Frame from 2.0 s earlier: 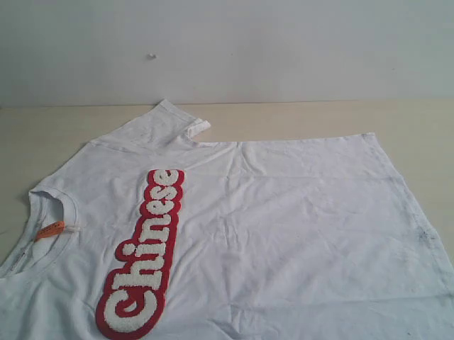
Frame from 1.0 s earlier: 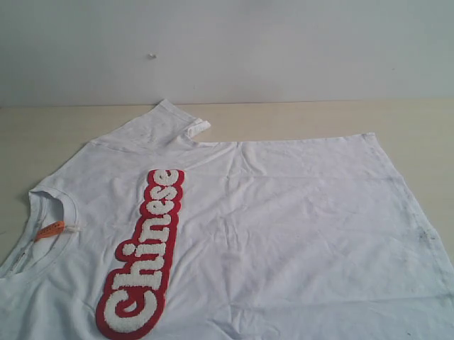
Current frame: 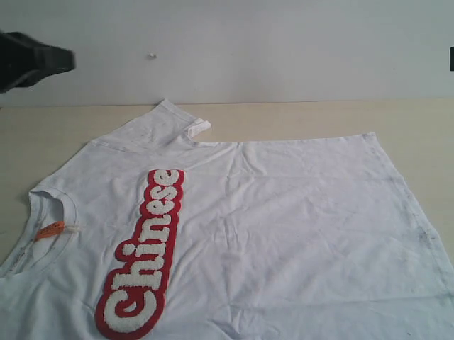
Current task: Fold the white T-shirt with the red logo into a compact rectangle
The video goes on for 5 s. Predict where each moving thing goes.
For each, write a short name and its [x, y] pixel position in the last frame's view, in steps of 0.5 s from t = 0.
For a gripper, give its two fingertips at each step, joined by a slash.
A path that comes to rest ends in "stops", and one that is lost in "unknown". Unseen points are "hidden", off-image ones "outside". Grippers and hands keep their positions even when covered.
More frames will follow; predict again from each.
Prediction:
robot's left gripper: [68, 62]/[68, 62] [76, 99]/[76, 99] [26, 237]/[26, 237] [21, 197]/outside [33, 190]/[14, 252] [43, 209]/[16, 267] [44, 210]/[17, 268] stops
robot's right gripper: outside [404, 79]/[405, 78] [436, 165]/[440, 153] [435, 203]/[437, 158] [418, 183]/[426, 139] [414, 168]/[423, 124] [413, 180]/[417, 136] [413, 180]/[416, 150] [411, 177]/[415, 148] [406, 209]/[408, 145] outside/[432, 176]

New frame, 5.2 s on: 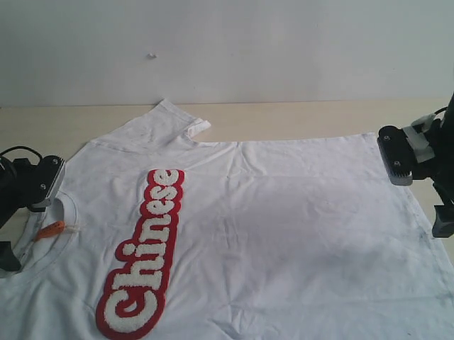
robot's left gripper: [43, 212]/[19, 269] [44, 213]/[19, 269] [44, 213]/[19, 270] [44, 213]/[19, 270] [44, 213]/[19, 270] [44, 213]/[19, 270] [44, 213]/[19, 270] [35, 240]/[33, 244] stops
robot's right gripper: [438, 236]/[417, 180] [433, 249]/[408, 196] [429, 241]/[409, 189] [425, 246]/[405, 195] [425, 246]/[405, 195] [425, 246]/[405, 195] [424, 246]/[404, 196] [423, 246]/[403, 196] [421, 245]/[404, 196] [416, 223]/[415, 219] [411, 224]/[410, 220]

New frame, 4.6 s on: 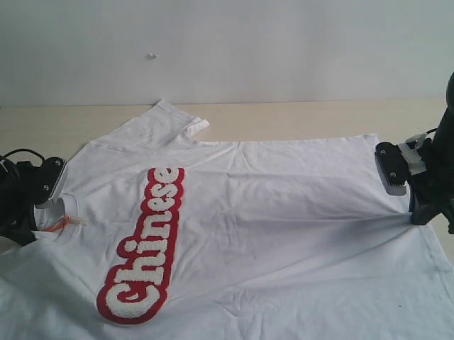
white T-shirt with red logo: [225, 240] [224, 241] [194, 212] [191, 161] [187, 117] [179, 123] [176, 177] [195, 165] [198, 170] stops
robot's left gripper: [35, 240]/[33, 243] [36, 240]/[35, 243] outside outside outside outside outside [22, 97]/[24, 101] [16, 83]/[37, 112] [22, 106]/[35, 114] [88, 178]/[89, 179]
robot's right gripper: [415, 223]/[413, 219] [411, 226]/[410, 222] [436, 134]/[435, 130] outside outside outside [417, 130]/[419, 127] [395, 108]/[398, 105] [387, 85]/[408, 73] [380, 85]/[382, 85] [371, 134]/[372, 134]

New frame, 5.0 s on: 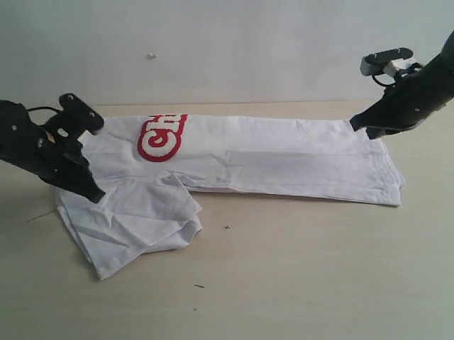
white T-shirt with red logo: [199, 171] [192, 178] [177, 204] [162, 217] [160, 219] [161, 220] [161, 220] [162, 220] [169, 215] [170, 210] [170, 210]
robot's left gripper: [88, 178]/[89, 179] [89, 217]/[89, 218] [65, 262]/[65, 262] [47, 277]/[47, 278] [76, 198]/[76, 198] [82, 243]/[83, 243] [132, 302]/outside [148, 299]/[167, 334] [119, 316]/[119, 321] [132, 186]/[122, 204] [132, 154]/[133, 177]
robot's right gripper: [371, 134]/[372, 134] [379, 168]/[380, 168] [382, 177]/[382, 177] [373, 160]/[373, 160] [369, 194]/[369, 194] [380, 193]/[380, 193] [384, 163]/[385, 163] [383, 162]/[383, 162] [381, 162]/[382, 162] stops

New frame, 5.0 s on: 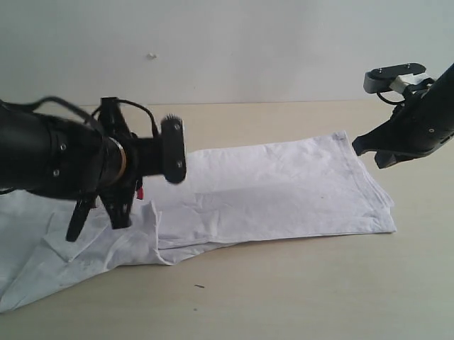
white T-shirt with red logo: [170, 210] [170, 210] [170, 210] [173, 208] [185, 201] [190, 198] [190, 197] [189, 199] [187, 203] stops
robot's left gripper: [132, 154]/[133, 177] [88, 174]/[116, 193] [95, 212]/[115, 236] [107, 213]/[107, 214] [132, 150]/[132, 152] [114, 153]/[117, 179] [122, 146]/[130, 157] [97, 225]/[112, 245] [71, 267]/[84, 289] [55, 223]/[58, 225] [27, 272]/[28, 273]
robot's right gripper: [378, 163]/[379, 162] [375, 164]/[375, 164] [375, 163]/[375, 163] [374, 163]/[374, 163] [374, 163]/[374, 163] [373, 163]/[373, 163] [373, 163]/[373, 163] [371, 166]/[371, 166] [368, 165]/[368, 165] stops

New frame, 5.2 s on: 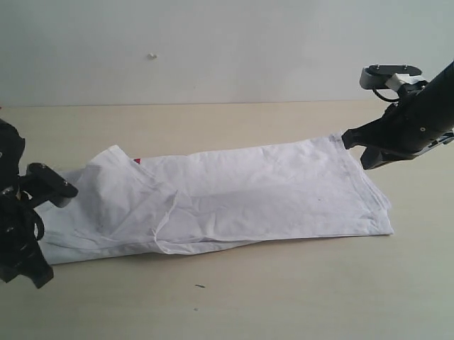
white T-shirt with red logo: [186, 203] [185, 203] [185, 203] [184, 203] [184, 203] [179, 211] [175, 215] stops
robot's left gripper: [13, 279]/[14, 279] [38, 198]/[76, 206] [66, 199]/[97, 206] [78, 207]/[106, 214] [71, 220]/[80, 221] [58, 251]/[59, 251] [31, 260]/[32, 261] [11, 215]/[38, 221] [7, 261]/[35, 267] [9, 291]/[10, 291] outside/[33, 256]
robot's right gripper: [364, 163]/[364, 163] [356, 161]/[356, 161] [356, 160]/[356, 160] [357, 160]/[357, 160] [357, 160]/[357, 160] [357, 160]/[357, 160] [357, 162]/[357, 162] [356, 162]/[356, 162] [355, 163]/[355, 163] stops

